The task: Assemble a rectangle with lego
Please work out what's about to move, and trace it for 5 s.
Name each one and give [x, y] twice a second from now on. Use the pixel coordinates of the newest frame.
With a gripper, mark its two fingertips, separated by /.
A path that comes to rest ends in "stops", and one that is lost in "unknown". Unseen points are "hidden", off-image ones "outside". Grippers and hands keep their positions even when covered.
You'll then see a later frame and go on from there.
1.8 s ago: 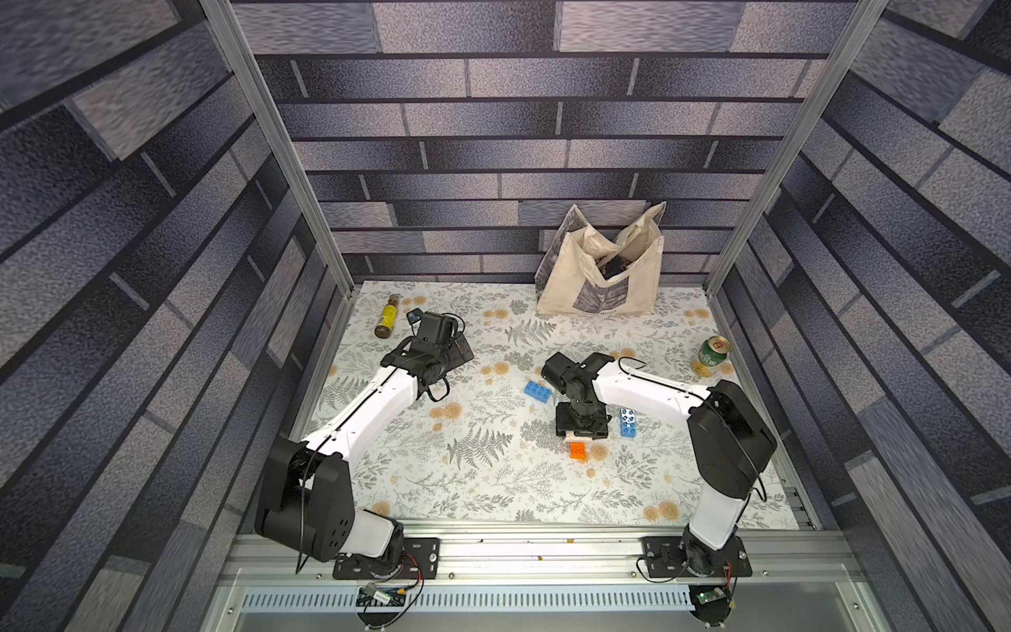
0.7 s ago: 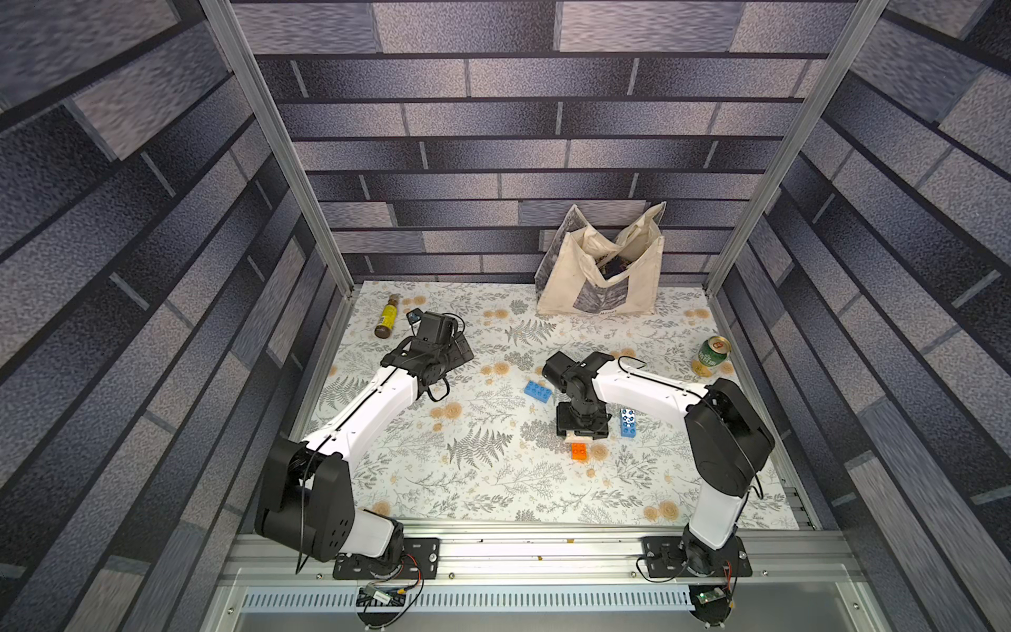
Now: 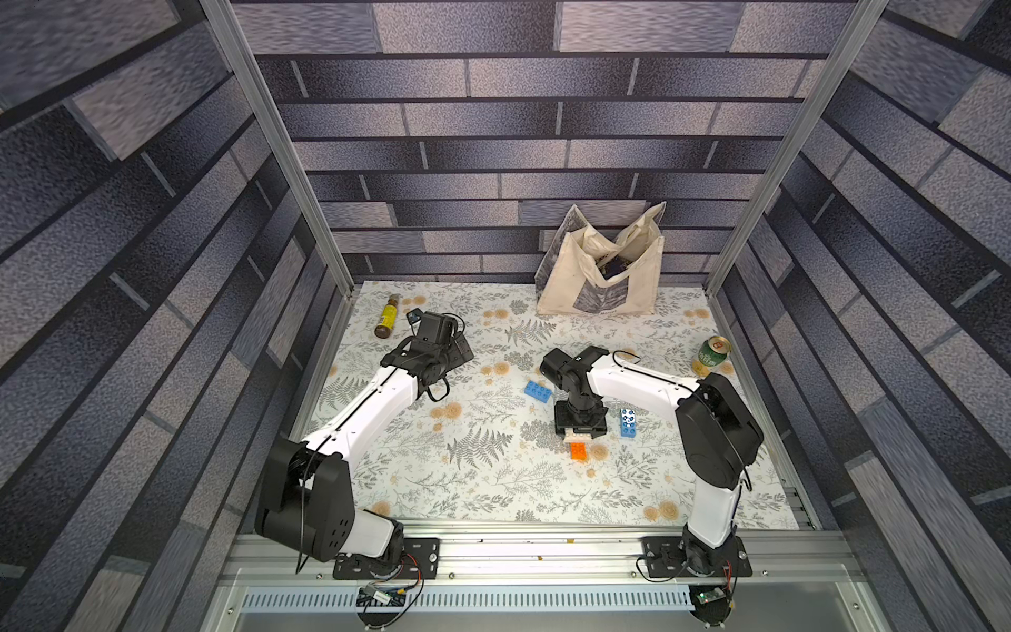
blue lego brick: [629, 422] [629, 422] [629, 422] [628, 422] [626, 423] [631, 432] [642, 441] stops
robot's right gripper: [564, 437]/[590, 437] [556, 432]/[596, 431] [600, 408]/[639, 416] [607, 403]/[643, 415] [595, 393]/[623, 404] [588, 408]/[615, 419] [599, 431]/[627, 443] [630, 433]/[671, 446] [630, 440]/[665, 447] [629, 437]/[660, 444] [630, 438]/[657, 444]

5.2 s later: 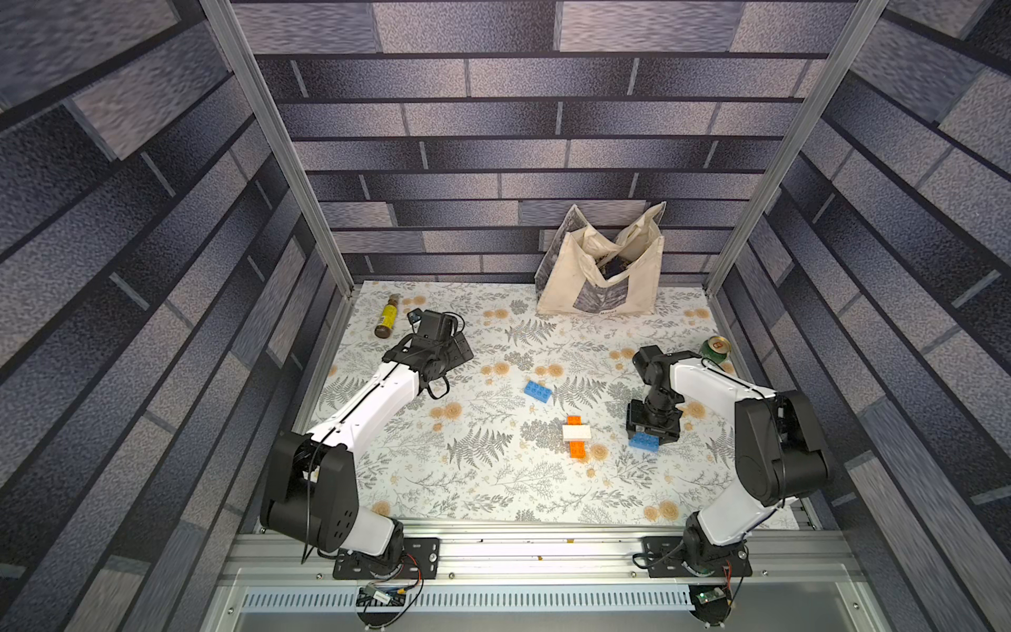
blue lego brick: [645, 442] [616, 429] [587, 415] [575, 412] [576, 416] stops
robot's right gripper: [631, 437]/[658, 443] [601, 392]/[629, 397] [564, 404]/[590, 405] [563, 412]/[590, 413] [564, 417]/[590, 417] stops

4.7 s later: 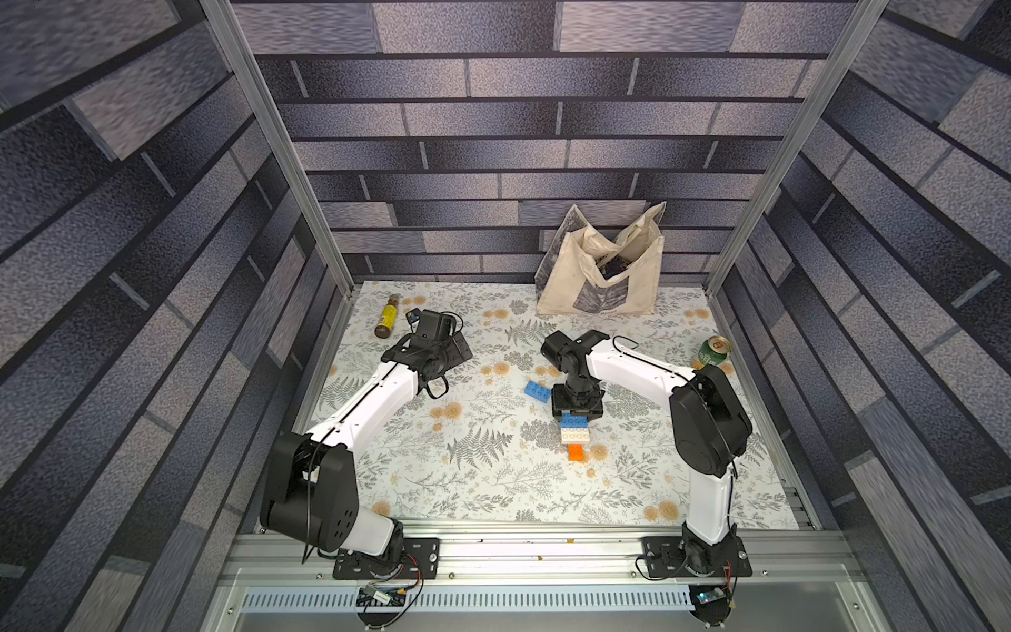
robot's right gripper: [559, 420]/[585, 420] [560, 424]/[586, 424] [560, 425]/[586, 425] [560, 425]/[586, 425] [561, 428]/[587, 428] [560, 432]/[586, 431] [559, 438]/[585, 438] [559, 446]/[586, 446] [559, 436]/[585, 435] [556, 410]/[581, 410] [546, 393]/[579, 391]

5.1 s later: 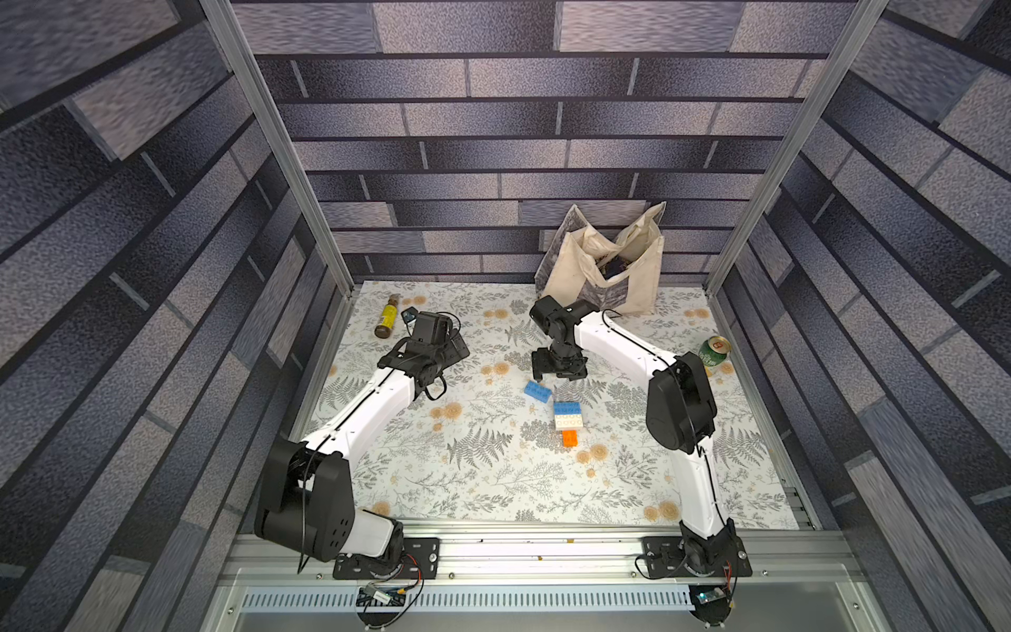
blue lego brick: [537, 392] [537, 392] [537, 397] [537, 403] [537, 403] [537, 403] [537, 403] [537, 403] [541, 401] [554, 392] [565, 427]
robot's right gripper: [540, 379]/[570, 379] [518, 375]/[542, 376] [512, 389]/[528, 389] [511, 390]/[542, 387] [516, 396]/[550, 390] [520, 402]/[550, 396] [524, 404]/[548, 399] [524, 405]/[549, 400] [524, 406]/[548, 401] [537, 392]/[564, 389] [561, 437]/[589, 437]

